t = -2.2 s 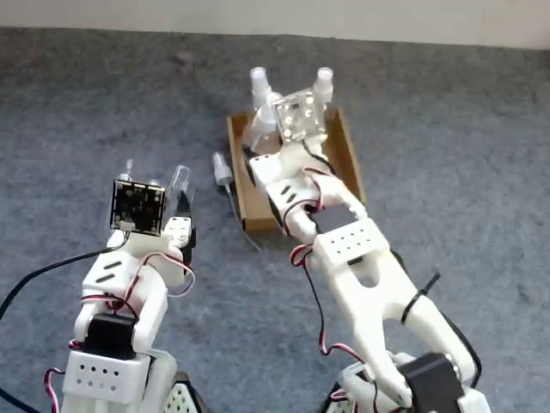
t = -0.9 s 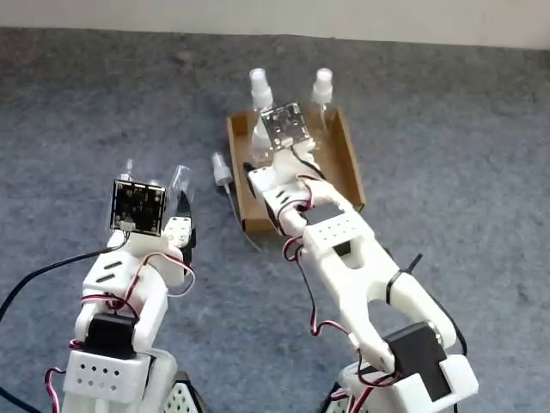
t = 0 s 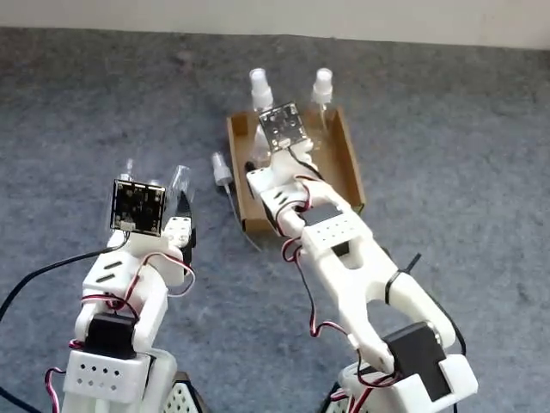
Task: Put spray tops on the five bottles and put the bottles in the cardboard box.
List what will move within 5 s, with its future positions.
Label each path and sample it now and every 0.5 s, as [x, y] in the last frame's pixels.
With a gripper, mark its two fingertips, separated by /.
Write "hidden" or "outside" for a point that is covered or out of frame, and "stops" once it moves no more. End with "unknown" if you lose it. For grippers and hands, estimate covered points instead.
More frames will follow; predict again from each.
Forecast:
white spray top with tube: [228, 186] [228, 186] [228, 186] [228, 186] [228, 186] [227, 186] [225, 186] [223, 187] [213, 188] [180, 160] hidden
left gripper: [152, 191]/[182, 190] [152, 191]/[182, 190] [145, 183]/[175, 183] [146, 181]/[175, 185] [149, 179]/[176, 189] [160, 177]/[187, 186] [177, 173]/[205, 178] [194, 169]/[222, 170] [205, 169]/[223, 170] [174, 136]/[193, 138] outside
right gripper: [247, 162]/[288, 153] [246, 151]/[287, 143] [249, 147]/[299, 133] [289, 194]/[336, 182] [338, 253]/[378, 246] [356, 273]/[393, 267] [352, 268]/[390, 260] [349, 262]/[387, 254] [349, 262]/[387, 254] [349, 262]/[387, 254] [308, 260]/[343, 245]

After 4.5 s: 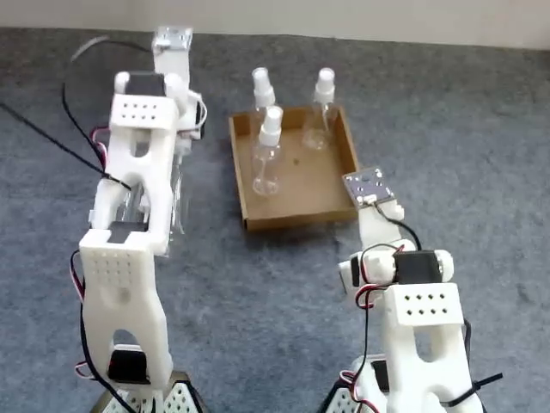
white spray top with tube: [180, 160] hidden hidden hidden hidden hidden [147, 232] [172, 255] [188, 271] stops
clear plastic bottle: [170, 213] [170, 213] [170, 213] [169, 213] [192, 215] [231, 218] [371, 240] hidden hidden hidden [475, 278]
left gripper: [174, 136]/[193, 138] outside outside outside outside outside [142, 212]/[161, 219] [170, 235]/[187, 245] [188, 251]/[204, 263] stops
right gripper: [349, 262]/[387, 254] [308, 260]/[343, 245] [209, 231]/[243, 212] [151, 216]/[184, 197] [172, 218]/[202, 200] [210, 216]/[237, 200] [357, 223]/[383, 221] [450, 242]/[477, 245] [456, 249]/[481, 249] [467, 264]/[483, 254] [478, 285]/[486, 263]

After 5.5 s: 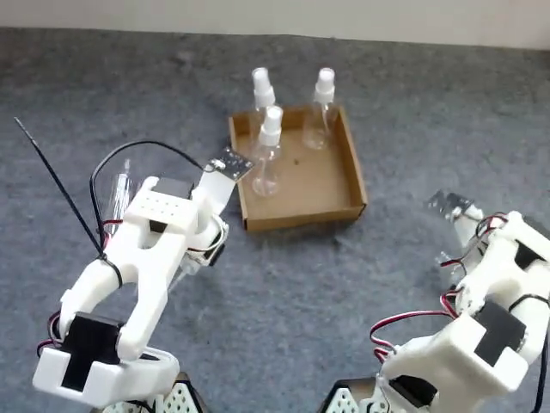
white spray top with tube: [186, 270] [178, 263] [178, 264] [172, 255] [143, 211] [107, 172] [111, 168] [131, 164] [150, 162] [146, 165] [163, 169]
clear plastic bottle: [466, 275] hidden hidden hidden hidden hidden hidden [233, 267] stops
left gripper: [185, 250]/[202, 261] [175, 242]/[194, 247] [174, 243]/[194, 247] [168, 235]/[187, 238] [125, 185]/[154, 180] [70, 143]/[116, 131] [76, 135]/[117, 121] [99, 130]/[138, 117] [120, 132]/[160, 123] [114, 136]/[155, 127] [132, 139]/[171, 132]
right gripper: [458, 282]/[477, 264] [440, 276]/[466, 269] [435, 278]/[462, 273] [435, 275]/[462, 269] [335, 256]/[363, 242] [218, 251]/[245, 227] [216, 266]/[244, 241] [215, 274]/[243, 250] stops

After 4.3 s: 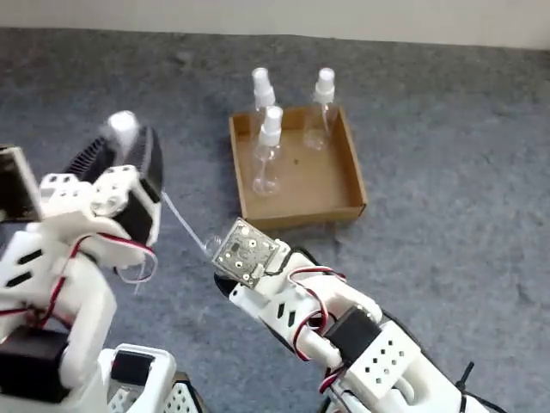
white spray top with tube: [139, 163] [156, 168] [173, 172] [192, 185] [216, 212] [227, 216] [235, 195] [243, 174] [248, 160] [244, 172] [240, 184]
clear plastic bottle: [233, 267] [233, 266] [233, 265] [235, 261] [241, 254] [247, 250] [252, 237] [257, 223] [261, 214] [261, 222] [261, 229]
left gripper: [107, 134]/[148, 126] [125, 138]/[165, 130] [144, 141]/[182, 135] [165, 154]/[201, 150] [190, 182]/[224, 181] [203, 189]/[237, 190] [193, 190]/[230, 191] [184, 190]/[224, 192] [172, 189]/[214, 191] [150, 183]/[193, 180] [129, 177]/[171, 169]
right gripper: [215, 274]/[243, 250] [215, 273]/[243, 249] [214, 272]/[243, 248] [214, 268]/[245, 244] [215, 262]/[251, 237] [226, 258]/[260, 234] [228, 242]/[266, 220] [231, 226]/[271, 206] [233, 215]/[275, 196] [233, 221]/[275, 200] [233, 227]/[275, 205]

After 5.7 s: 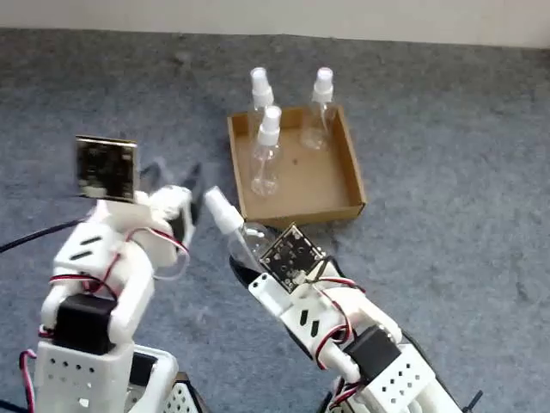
white spray top with tube: [230, 220] [233, 227] [236, 193] [231, 152] [210, 106] [250, 127] [310, 93] [331, 103] [323, 116] stops
clear plastic bottle: [257, 254] [258, 257] [259, 229] [252, 194] [225, 151] [258, 174] [308, 140] [326, 142] [319, 153] stops
left gripper: [157, 163]/[199, 163] [187, 177]/[224, 180] [166, 189]/[204, 190] [156, 199]/[199, 204] [184, 204]/[245, 226] [190, 200]/[253, 231] [173, 204]/[238, 215] [172, 206]/[232, 218] [172, 206]/[227, 211] stops
right gripper: [230, 257]/[269, 229] [231, 261]/[269, 231] [231, 231]/[271, 207] [224, 195]/[265, 176] [198, 152]/[237, 136] [224, 160]/[271, 147] [282, 128]/[326, 118] [307, 131]/[342, 127] [302, 140]/[336, 137] [301, 136]/[335, 134] [301, 133]/[336, 131]

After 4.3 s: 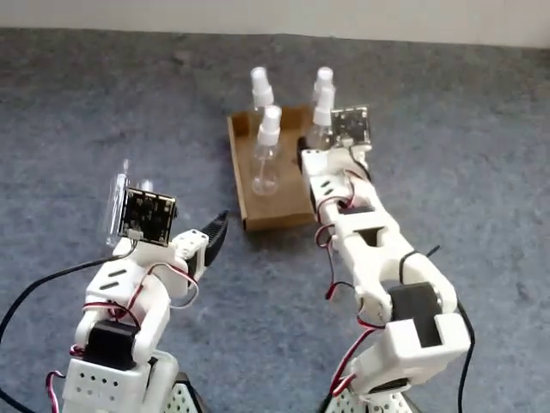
white spray top with tube: [322, 115] [323, 113] [323, 110] [324, 108] [327, 108] [330, 109] [335, 116] [338, 125] stops
clear plastic bottle: [319, 153] [319, 150] [320, 148] [321, 145] [322, 145] [323, 146] [326, 151] [329, 158] [329, 163] stops
left gripper: [172, 206]/[227, 211] [172, 206]/[227, 211] [172, 206]/[227, 211] [172, 206]/[227, 211] [172, 206]/[227, 211] [172, 206]/[227, 211] [172, 206]/[227, 211] [172, 206]/[227, 211] [172, 206]/[227, 211] [149, 205]/[203, 208] [91, 200]/[142, 200]
right gripper: [301, 138]/[335, 135] [301, 134]/[335, 132] [301, 131]/[336, 129] [302, 128]/[337, 127] [305, 129]/[340, 127] [307, 129]/[343, 128] [311, 129]/[349, 127] [314, 122]/[354, 122] [321, 112]/[363, 112] [331, 141]/[374, 137] [340, 222]/[383, 209]

